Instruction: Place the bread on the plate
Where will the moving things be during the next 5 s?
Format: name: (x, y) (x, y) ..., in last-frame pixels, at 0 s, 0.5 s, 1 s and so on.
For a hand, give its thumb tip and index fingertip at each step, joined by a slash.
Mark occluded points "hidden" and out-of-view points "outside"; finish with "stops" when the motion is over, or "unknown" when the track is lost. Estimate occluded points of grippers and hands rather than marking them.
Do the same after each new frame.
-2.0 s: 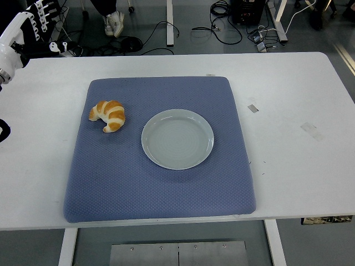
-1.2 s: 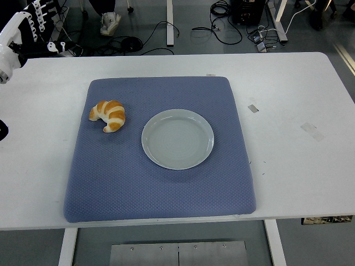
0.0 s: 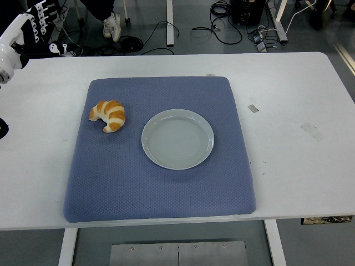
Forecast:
white and black robot hand: (77, 47)/(60, 11) (85, 65)/(70, 20) (102, 83)/(98, 34) (107, 108)/(118, 62) (101, 118)/(121, 77) (97, 127)/(125, 93) (91, 125)/(121, 96) (94, 124)/(121, 98) (97, 125)/(122, 101) (100, 125)/(123, 104) (103, 121)/(120, 108)

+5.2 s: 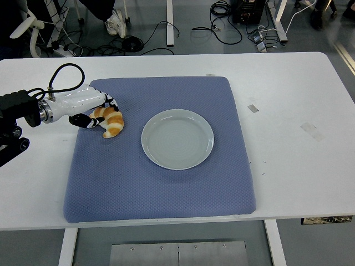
croissant: (108, 121) (108, 119) (108, 117) (108, 117) (108, 117) (108, 116) (119, 92) (169, 110) (177, 127) (177, 131) (175, 135)
white and black robot hand: (104, 119)/(118, 110) (103, 118)/(119, 105) (101, 118)/(120, 100) (101, 121)/(121, 102) (102, 125)/(121, 105) (103, 121)/(120, 106) (115, 97)/(131, 80) (164, 114)/(183, 99) (172, 130)/(192, 118) (171, 134)/(193, 120) (166, 131)/(197, 101)

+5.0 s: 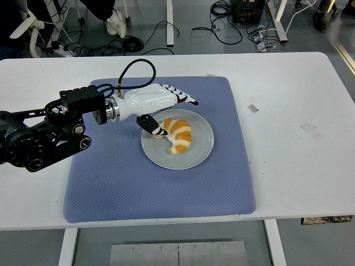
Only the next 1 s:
white and black robot hand: (167, 134)/(198, 104) (150, 82)/(168, 36) (83, 34)/(65, 2)

